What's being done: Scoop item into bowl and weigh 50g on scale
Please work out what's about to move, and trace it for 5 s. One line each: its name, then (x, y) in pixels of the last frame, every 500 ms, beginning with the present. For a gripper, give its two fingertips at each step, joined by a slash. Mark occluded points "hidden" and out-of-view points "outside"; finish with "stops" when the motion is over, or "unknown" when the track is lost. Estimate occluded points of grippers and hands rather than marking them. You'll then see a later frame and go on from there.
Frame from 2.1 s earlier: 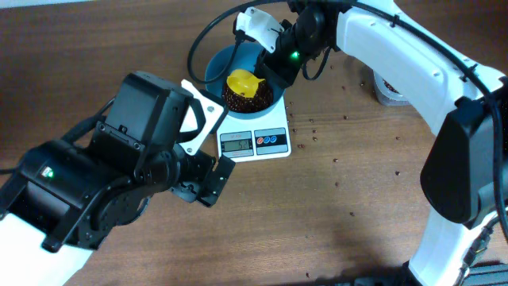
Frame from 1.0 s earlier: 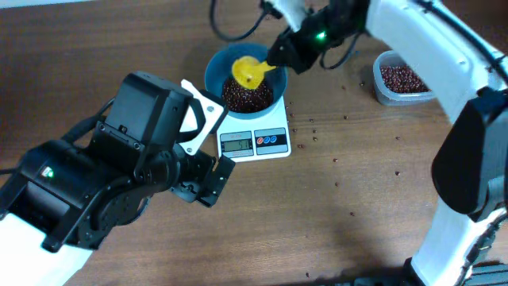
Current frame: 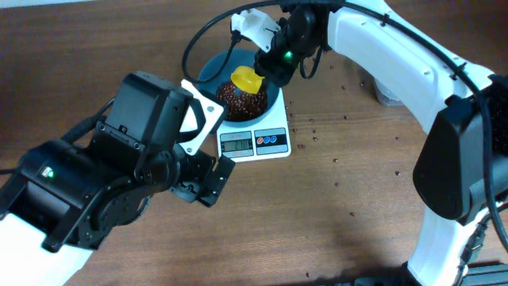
yellow plastic scoop: (253, 79) (254, 80) (291, 43) (362, 18) (448, 50) (402, 23) (260, 38) (259, 51) (258, 64) (258, 84) (256, 83)
right gripper: (262, 78)/(258, 72) (268, 76)/(265, 70) (315, 39)/(313, 35) (388, 16)/(386, 12) (460, 47)/(458, 41) (415, 21)/(412, 14) (282, 33)/(279, 27) (277, 46)/(274, 41) (272, 59)/(269, 54) (268, 80)/(264, 75) (266, 79)/(262, 75)

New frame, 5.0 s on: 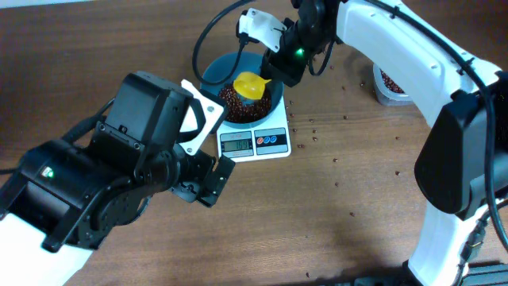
yellow plastic scoop: (256, 83) (252, 98) (256, 59) (254, 71) (251, 87) (257, 70) (293, 37) (386, 45) (429, 50) (338, 49) (252, 72)
right gripper: (266, 79)/(262, 75) (263, 92)/(259, 87) (277, 53)/(274, 48) (263, 67)/(259, 62) (260, 83)/(256, 78) (277, 63)/(273, 57) (320, 30)/(317, 24) (406, 37)/(402, 32) (441, 41)/(437, 37) (354, 40)/(350, 36) (271, 64)/(267, 59)

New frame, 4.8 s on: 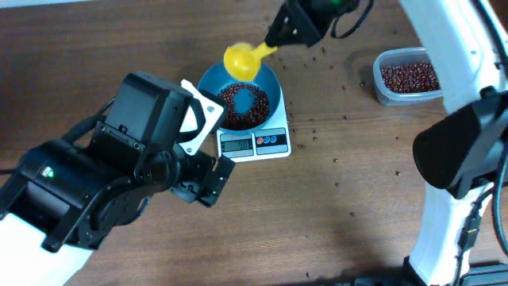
yellow plastic scoop: (249, 57) (251, 71) (257, 64) (262, 60) (258, 45) hidden (465, 105) (457, 111) (443, 120) (429, 145) (419, 177)
blue bowl: (239, 95) (239, 95) (240, 90) (242, 87) (244, 86) stops
right gripper: (270, 47)/(266, 42) (266, 64)/(262, 59) (268, 59)/(264, 54) (273, 55)/(269, 50) (272, 41)/(268, 36) outside (480, 99)/(479, 93) (472, 106)/(464, 94) (457, 118)/(440, 96) (440, 155)/(419, 118) (418, 163)/(420, 131)

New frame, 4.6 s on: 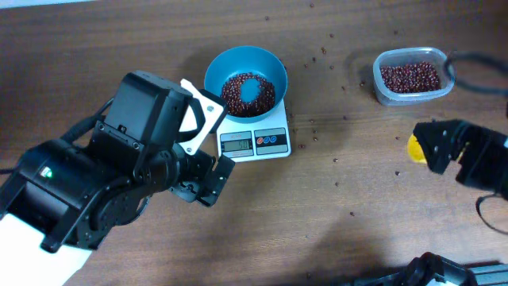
yellow plastic scoop: (427, 154) (417, 182) (407, 211) (399, 234) stops
left gripper: (165, 139)/(216, 171) (165, 139)/(216, 171) (165, 139)/(216, 171) (165, 139)/(216, 171) (165, 139)/(216, 171) (165, 139)/(216, 171) (165, 139)/(216, 171) (165, 139)/(216, 171) (164, 140)/(215, 172) (160, 144)/(210, 176) (74, 148)/(142, 147)
right gripper: (436, 170)/(416, 129) (414, 161)/(420, 131) (392, 153)/(425, 134) (373, 146)/(428, 136) (370, 147)/(424, 135) (367, 147)/(421, 134) (361, 150)/(414, 134) (356, 152)/(408, 134) stops

